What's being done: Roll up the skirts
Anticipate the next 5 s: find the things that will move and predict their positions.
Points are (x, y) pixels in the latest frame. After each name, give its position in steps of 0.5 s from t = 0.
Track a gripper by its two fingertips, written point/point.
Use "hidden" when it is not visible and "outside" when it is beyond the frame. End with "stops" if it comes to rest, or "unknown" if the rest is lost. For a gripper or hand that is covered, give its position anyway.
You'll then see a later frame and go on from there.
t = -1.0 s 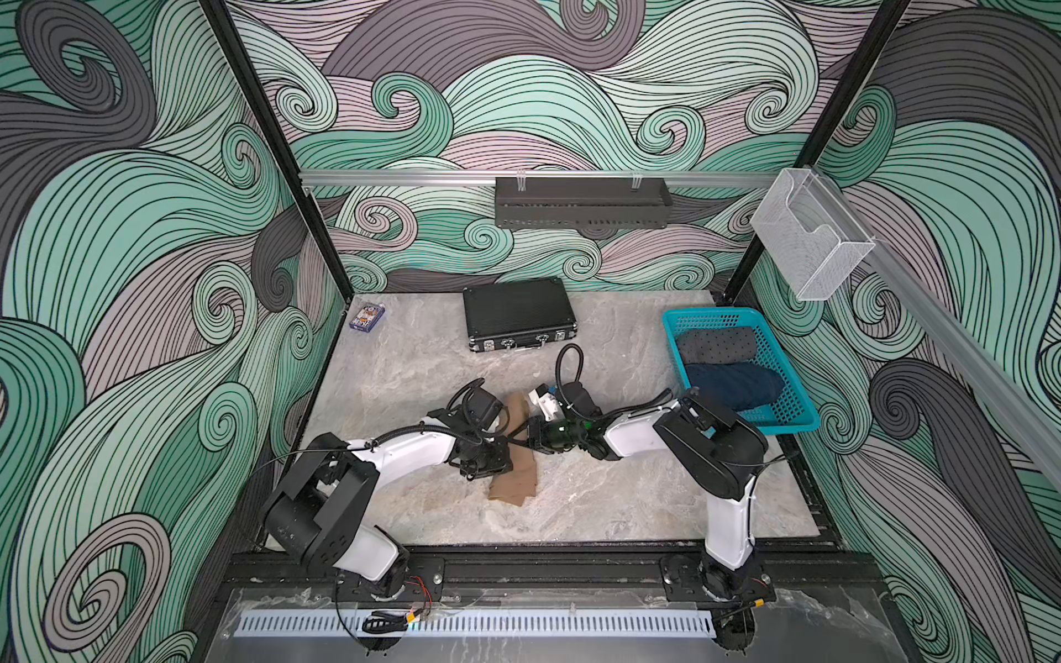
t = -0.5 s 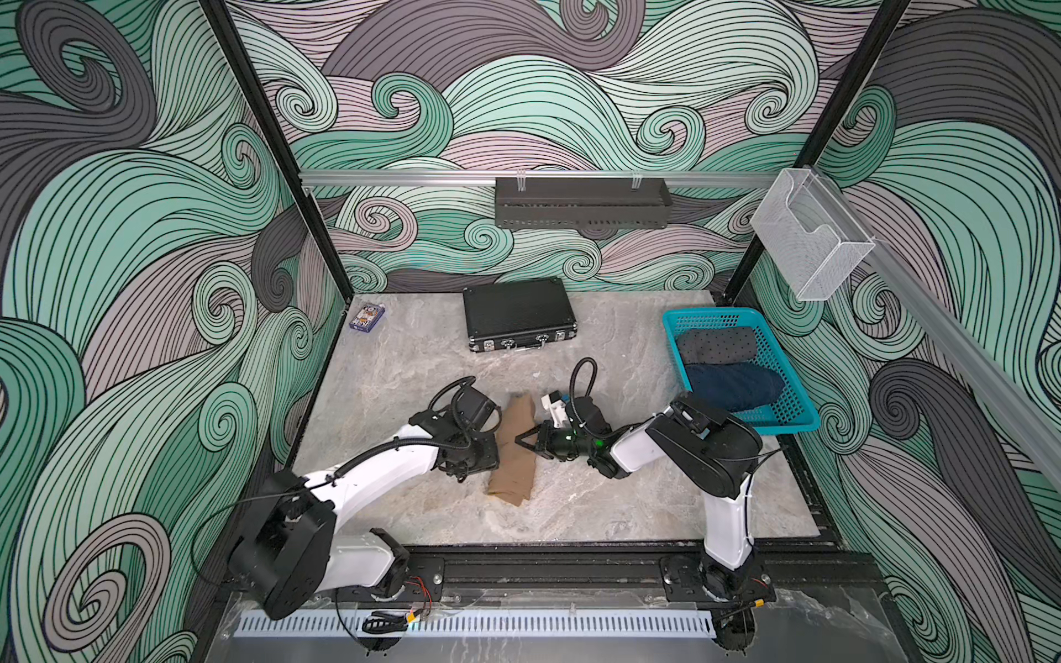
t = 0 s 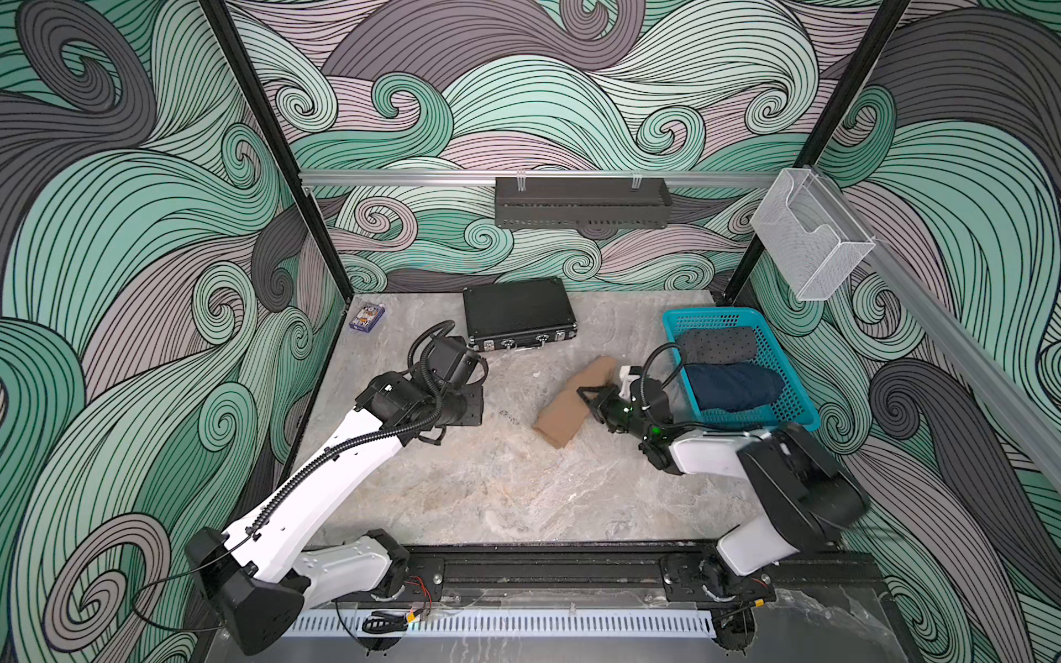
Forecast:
rolled brown skirt: (575, 401) (691, 367) (730, 354) stops
left gripper: (461, 423)/(479, 419) (462, 445)/(480, 441) (463, 456)/(482, 451) (464, 457)/(484, 452) (462, 454)/(482, 449) (453, 424)/(459, 419) (426, 347)/(394, 342) (407, 386)/(399, 375) (419, 406)/(412, 386) (430, 411)/(425, 390) (431, 405)/(426, 384)
right gripper: (590, 411)/(579, 391) (707, 377)/(703, 359) (744, 367)/(741, 350) (732, 372)/(728, 354) (747, 366)/(743, 349) (735, 360)/(739, 348) (661, 367)/(682, 366) (638, 413)/(640, 391) (662, 406)/(667, 382) (657, 397)/(662, 370) (658, 390)/(664, 365)

